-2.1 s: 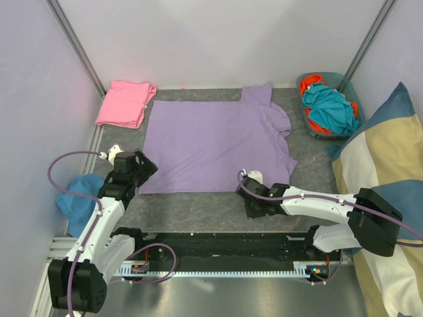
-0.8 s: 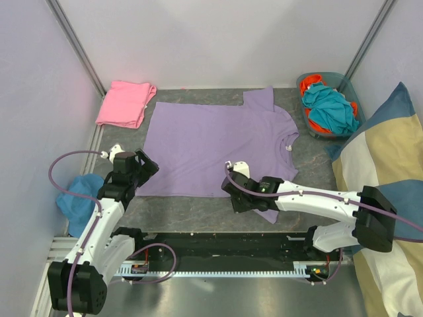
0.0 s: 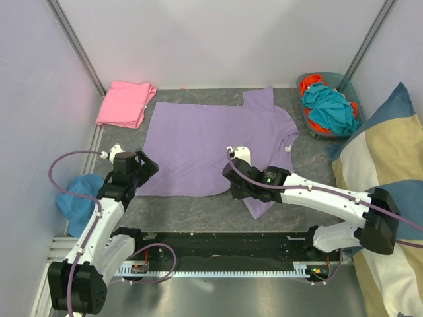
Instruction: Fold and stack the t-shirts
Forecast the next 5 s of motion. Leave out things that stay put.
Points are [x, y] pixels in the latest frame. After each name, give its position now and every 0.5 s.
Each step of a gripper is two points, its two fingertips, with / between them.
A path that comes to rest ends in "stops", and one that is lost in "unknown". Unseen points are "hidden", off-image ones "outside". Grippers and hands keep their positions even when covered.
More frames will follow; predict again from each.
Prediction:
robot's right gripper: [234, 191]/[234, 191] [225, 195]/[225, 195] [237, 172]/[237, 172] [247, 149]/[247, 149] [239, 148]/[239, 148] [229, 196]/[229, 196] [216, 224]/[228, 214] [236, 194]/[255, 190] [256, 153]/[274, 157] [259, 138]/[276, 143] [262, 128]/[279, 132]

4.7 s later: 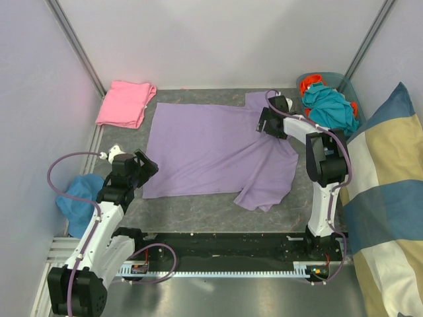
robot's left gripper: [139, 177]/[155, 164] [139, 178]/[155, 165] [141, 178]/[157, 165] [142, 178]/[157, 165] [142, 178]/[157, 165] [141, 178]/[157, 165] [141, 178]/[157, 165] [141, 177]/[157, 164] [141, 176]/[157, 163] [141, 172]/[157, 159] [163, 126]/[178, 116]
robot's right gripper: [262, 131]/[278, 136] [262, 119]/[281, 123] [258, 177]/[277, 181] [267, 199]/[278, 203] [267, 209]/[278, 213] [268, 209]/[278, 213] [270, 209]/[270, 209] [275, 211]/[275, 211] [275, 213]/[275, 213] [270, 199]/[286, 205] [263, 187]/[284, 193]

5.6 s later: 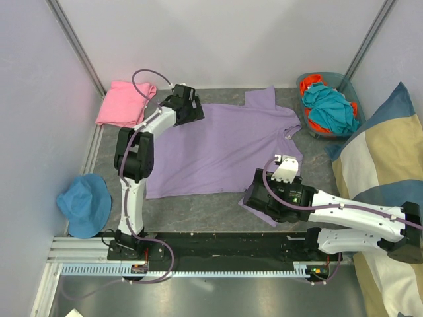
robot's left gripper: [184, 123]/[202, 117] [171, 124]/[189, 120] [168, 116]/[185, 111] [163, 114]/[177, 105] [166, 112]/[179, 102] [166, 98]/[179, 88] [170, 111]/[184, 101] [170, 115]/[184, 105] [171, 117]/[184, 107] [171, 123]/[184, 113] [171, 127]/[185, 117]
robot's right gripper: [256, 186]/[281, 191] [255, 186]/[279, 191] [255, 186]/[279, 191] [255, 186]/[279, 191] [254, 187]/[279, 191] [244, 194]/[267, 194] [242, 207]/[265, 206] [242, 208]/[264, 207] [245, 198]/[268, 199] [249, 204]/[271, 206] [248, 211]/[271, 212]

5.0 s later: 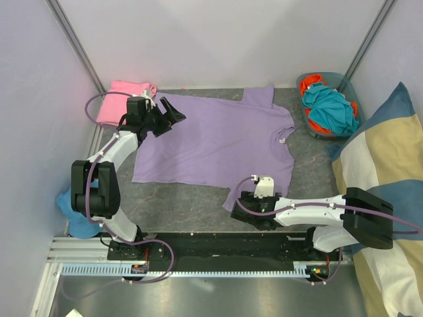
robot's left gripper: [171, 127]/[185, 117] [171, 127]/[184, 117] [168, 123]/[182, 113] [168, 139]/[183, 130] [170, 144]/[185, 137] [165, 146]/[182, 139] [164, 149]/[181, 142] [166, 152]/[183, 145] [168, 154]/[184, 148] stops
robot's right gripper: [248, 210]/[270, 211] [254, 215]/[277, 217] [243, 175]/[268, 178] [262, 117]/[284, 123] [261, 103]/[280, 108] [262, 147]/[284, 151] [257, 207]/[280, 212] [258, 221]/[280, 228] [265, 225]/[280, 230] [269, 229]/[283, 233] [270, 230]/[279, 233]

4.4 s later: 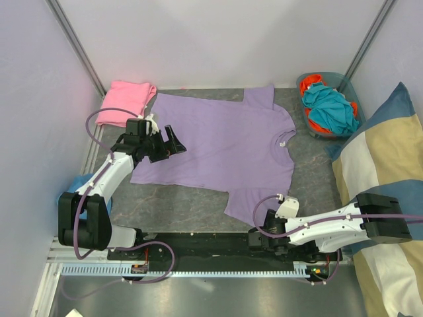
robot's left gripper: [169, 156]/[185, 149] [170, 155]/[186, 149] [170, 155]/[186, 149] [170, 156]/[186, 150] [166, 157]/[183, 150] [144, 179]/[158, 165] [131, 187]/[140, 176] [129, 184]/[136, 175] [130, 184]/[137, 176] [134, 182]/[136, 180] [134, 175]/[134, 175]
robot's right gripper: [269, 229]/[283, 233] [270, 230]/[279, 233] [268, 229]/[277, 232] [269, 230]/[271, 230] [268, 229]/[268, 229] [260, 217]/[260, 217] [261, 213]/[261, 213] [263, 214]/[263, 214] [264, 215]/[264, 215] [264, 215]/[264, 215] [268, 209]/[268, 209]

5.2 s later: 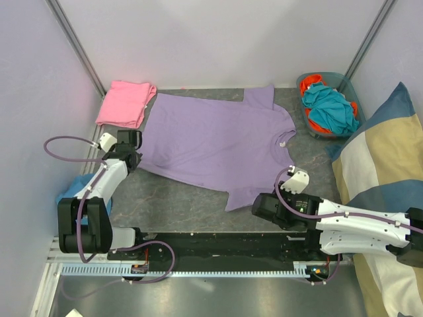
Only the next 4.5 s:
purple t-shirt: [219, 145] [219, 140] [218, 137] [217, 136] [217, 135] stops
robot's left gripper: [132, 162]/[132, 162] [135, 153]/[135, 153] [137, 150]/[137, 150] [138, 144]/[138, 144] [140, 140]/[140, 140] [141, 138]/[141, 138] [141, 138]/[141, 138] [142, 140]/[142, 140] [142, 140]/[142, 140] [140, 143]/[144, 138]
robot's right gripper: [271, 197]/[271, 197] [282, 180]/[282, 180] [288, 167]/[288, 167] [291, 159]/[291, 159] [289, 152]/[289, 152] [287, 147]/[287, 147] [287, 145]/[287, 145] [286, 140]/[286, 140] [285, 137]/[285, 137] [283, 129]/[293, 134]

